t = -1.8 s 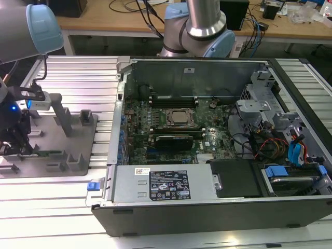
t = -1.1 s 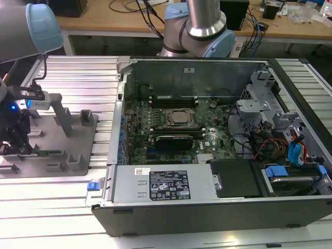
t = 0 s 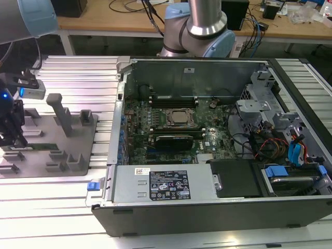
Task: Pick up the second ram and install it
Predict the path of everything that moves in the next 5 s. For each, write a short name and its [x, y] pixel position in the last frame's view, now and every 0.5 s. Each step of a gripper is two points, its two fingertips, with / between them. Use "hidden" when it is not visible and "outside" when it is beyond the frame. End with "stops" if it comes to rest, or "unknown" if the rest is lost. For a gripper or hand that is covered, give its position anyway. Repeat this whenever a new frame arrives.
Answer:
green RAM stick: [29, 147] [27, 145] [25, 142] [22, 138] [19, 135] [16, 130] [13, 126] [10, 121] [6, 116] [4, 112] [2, 107]
gripper: [18, 156]/[18, 156] [17, 155]/[17, 155] [14, 151]/[14, 151] [11, 147]/[11, 147] [9, 144]/[9, 144] [6, 139]/[6, 139] [3, 135]/[3, 135] outside outside outside outside

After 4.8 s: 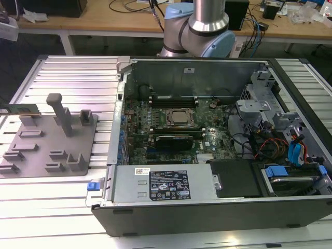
green RAM stick: [2, 109] [1, 104] [0, 98] [0, 94] [0, 92] [0, 90] [0, 89] [7, 89] [20, 89] [33, 89] [44, 89]
gripper: outside outside outside outside outside outside outside outside [12, 98]/[12, 98] [26, 97]/[26, 97] [38, 97]/[38, 97]

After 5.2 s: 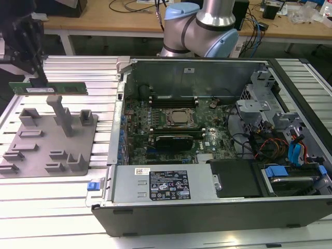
green RAM stick: [48, 89] [57, 89] [67, 89] [79, 89] [91, 89] [101, 89] [109, 89] [123, 89] [138, 89] [153, 90] [168, 90]
gripper: [41, 97]/[41, 97] [49, 97]/[49, 97] [58, 97]/[58, 97] [73, 97]/[73, 97] [84, 97]/[84, 97] [93, 97]/[93, 97] [103, 97]/[103, 97] [117, 97]/[117, 97] [136, 98]/[136, 98] [146, 98]/[146, 98] [162, 98]/[162, 98]

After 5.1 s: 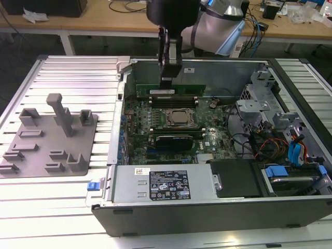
green RAM stick: [171, 90] [174, 90] [177, 89] [177, 90] [177, 90] [177, 91] [176, 92] [176, 94] [176, 97] stops
gripper: [163, 98]/[163, 98] [169, 97]/[169, 97] [169, 97]/[169, 97] [169, 94]/[169, 94] [169, 92]/[169, 92] [169, 93]/[169, 93] [169, 97]/[169, 97] [169, 100]/[169, 100] [168, 103]/[168, 103] [168, 105]/[168, 105] [168, 106]/[168, 106]

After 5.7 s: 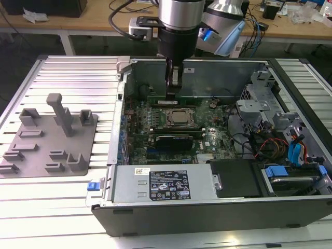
green RAM stick: [175, 101] [175, 104] [176, 107] [177, 110] [177, 113] [177, 116] [177, 117] [177, 118] stops
gripper: [167, 108]/[167, 108] [168, 111]/[168, 111] [168, 114]/[168, 114] [169, 115]/[169, 115] [170, 119]/[170, 119] [169, 122]/[169, 122] [169, 123]/[169, 123] stops

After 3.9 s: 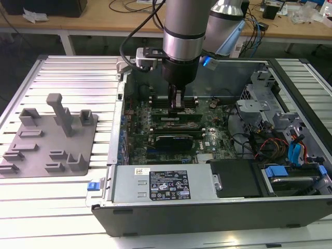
green RAM stick: [177, 118] [177, 119] [177, 120] [176, 121] [177, 122] [178, 124] [179, 125] stops
gripper: [169, 124]/[169, 124] [169, 124]/[169, 124] [169, 125]/[169, 125] [169, 127]/[169, 127] [169, 129]/[169, 129] [171, 130]/[171, 130] stops

